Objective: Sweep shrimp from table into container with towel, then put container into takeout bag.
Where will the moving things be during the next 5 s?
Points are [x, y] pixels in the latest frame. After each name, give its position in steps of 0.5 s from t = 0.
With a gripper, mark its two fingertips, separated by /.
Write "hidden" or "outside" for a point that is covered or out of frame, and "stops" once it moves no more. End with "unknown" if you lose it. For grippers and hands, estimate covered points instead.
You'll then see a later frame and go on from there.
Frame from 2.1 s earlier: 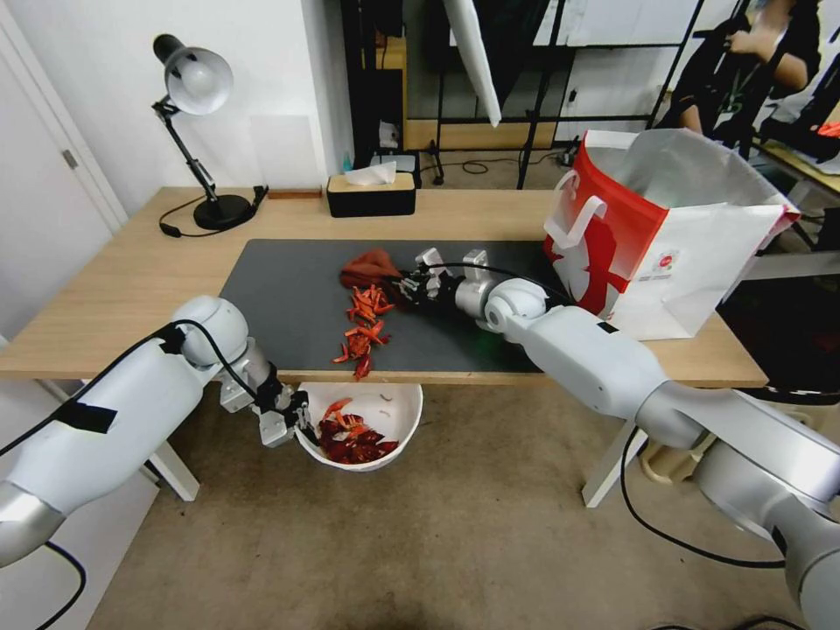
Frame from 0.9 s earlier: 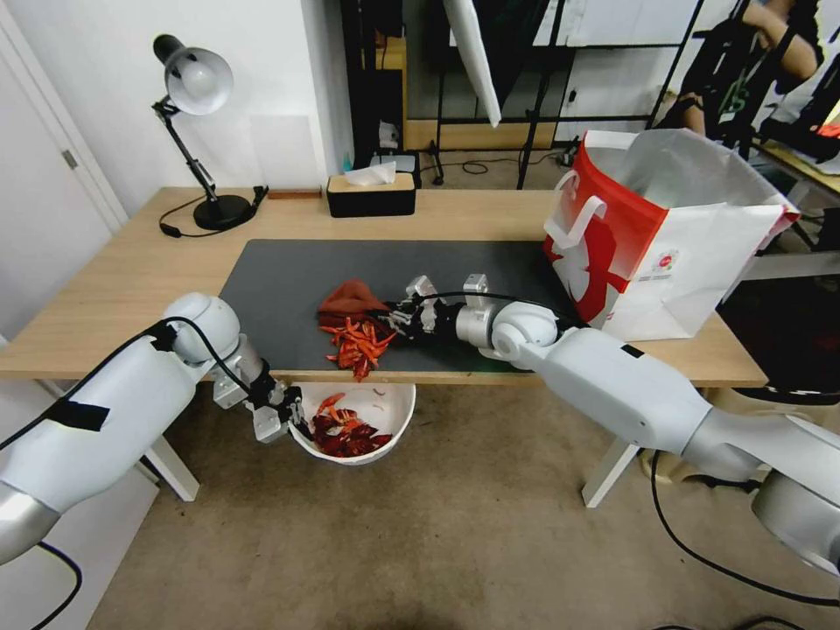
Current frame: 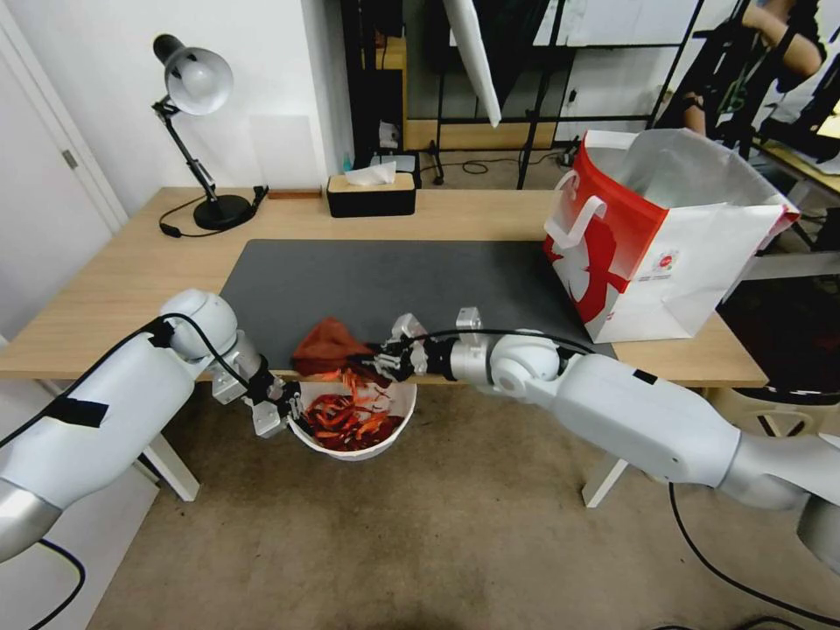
rust-red towel: [335, 350] [359, 312] [383, 274] [422, 258] [482, 275] [510, 290] [515, 303] [518, 312] [519, 318] [523, 322] [525, 324]
pile of red shrimp: [357, 404] [358, 419] [359, 435] [364, 453] [374, 475] [378, 486] [377, 490] [376, 493] stops
white round container: [353, 403] [358, 412] [362, 420] [369, 433] [380, 453] [384, 463] [383, 466] [382, 469] stops
robot's left gripper: [308, 432]/[308, 432] [307, 436]/[307, 436] [311, 444]/[310, 444] [329, 463]/[328, 463] [334, 483]/[334, 483] [336, 497]/[336, 497] [335, 499]/[334, 500] [333, 500]/[333, 500] stops
robot's right gripper: [356, 353]/[353, 357] [354, 372]/[352, 376] [386, 292]/[382, 295] [456, 249]/[453, 250] [523, 273]/[519, 274] [519, 310]/[515, 311] [531, 311]/[527, 312] [535, 314]/[530, 315] [550, 307]/[520, 310] [562, 278]/[514, 284] [592, 298]/[531, 306]

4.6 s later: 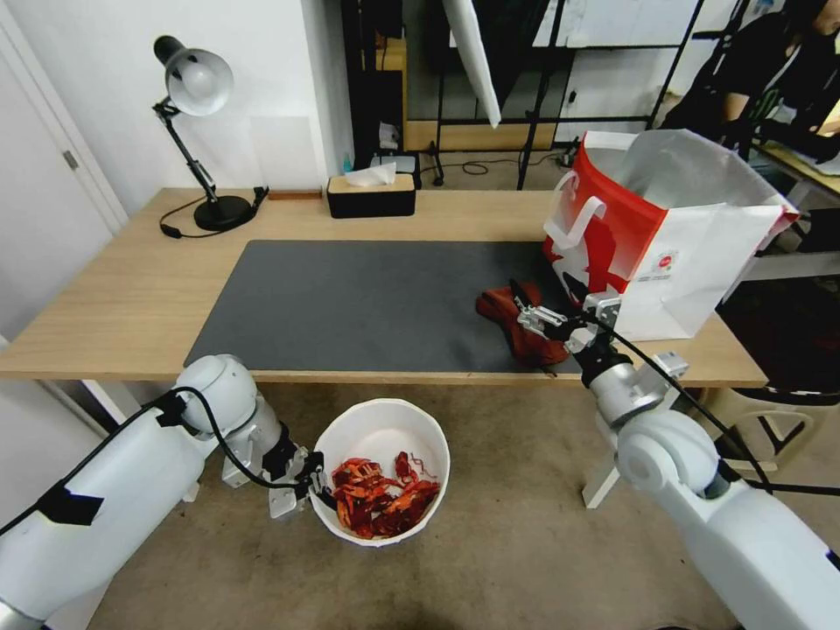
pile of red shrimp: [375, 496] [371, 494] [376, 504] [384, 482] [377, 437] [402, 360] [462, 293] [526, 227] [595, 167] [623, 136] [628, 127]
white round container: [381, 471] [375, 468] [379, 479] [385, 458] [377, 408] [403, 330] [467, 265] [533, 200] [607, 138] [634, 108] [640, 97]
robot's left gripper: [332, 505]/[332, 505] [327, 503]/[326, 503] [330, 514]/[330, 514] [335, 496]/[334, 496] [319, 461]/[319, 461] [346, 368]/[345, 368] [398, 321]/[398, 321] [480, 256]/[480, 256] [515, 193]/[515, 193] [571, 172]/[571, 173] [579, 164]/[579, 165]
robot's right gripper: [565, 274]/[514, 281] [602, 306]/[539, 313] [635, 371]/[568, 373] [633, 384]/[565, 388] [623, 383]/[556, 388] stops

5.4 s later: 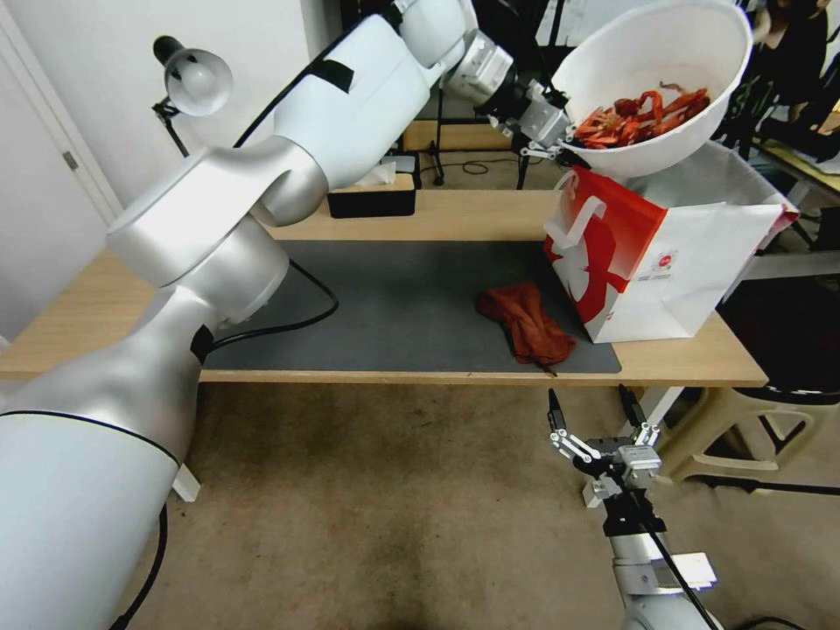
pile of red shrimp: [638, 119] [646, 113] [654, 118] [663, 123] [653, 135] [644, 144] [646, 143] hidden hidden hidden hidden
white round container: [650, 88] [656, 80] [663, 83] [669, 85] [665, 95] [660, 106] [662, 130] [659, 192] [658, 217] stops
robot's left gripper: [588, 164]/[588, 164] [600, 160]/[599, 161] [607, 181]/[607, 181] [624, 172]/[624, 172] [625, 182]/[624, 182] [620, 190]/[620, 190] [627, 180]/[620, 191] [650, 135]/[628, 185] [598, 18]/[636, 81] [479, 106]/[537, 124] [313, 232]/[368, 245]
robot's right gripper: [621, 388]/[553, 392] [614, 390]/[546, 395] [612, 388]/[545, 393] [608, 390]/[541, 395] [602, 385]/[537, 391] [601, 384]/[535, 389] [601, 382]/[535, 387] [601, 382]/[535, 387] [608, 380]/[541, 384] [611, 376]/[543, 379] [612, 367]/[543, 369]

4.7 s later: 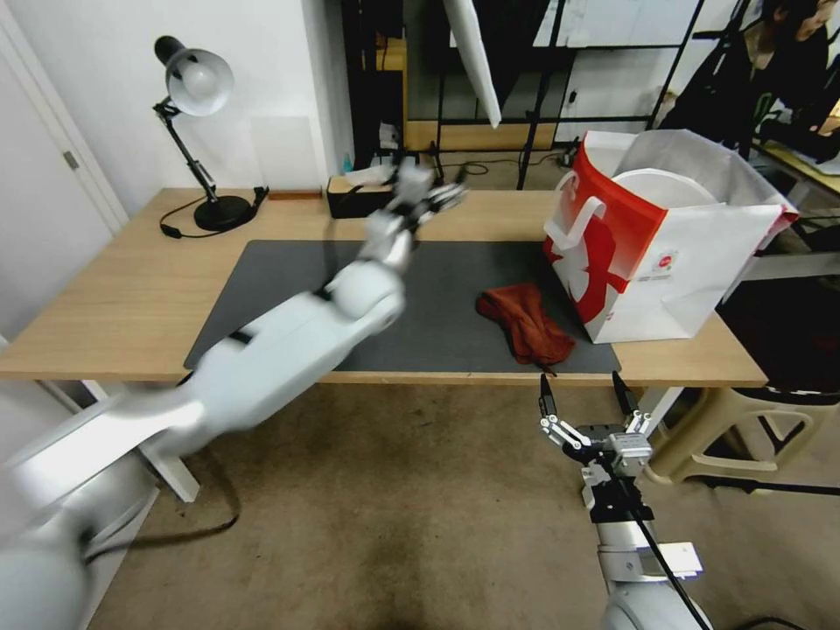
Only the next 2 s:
robot's left gripper: [415, 146]/[470, 161] [267, 279]/[326, 290] [259, 332]/[320, 342] [243, 343]/[305, 353] [242, 343]/[305, 352]
robot's right gripper: [614, 375]/[545, 378] [597, 355]/[530, 360] [612, 368]/[541, 369] stops

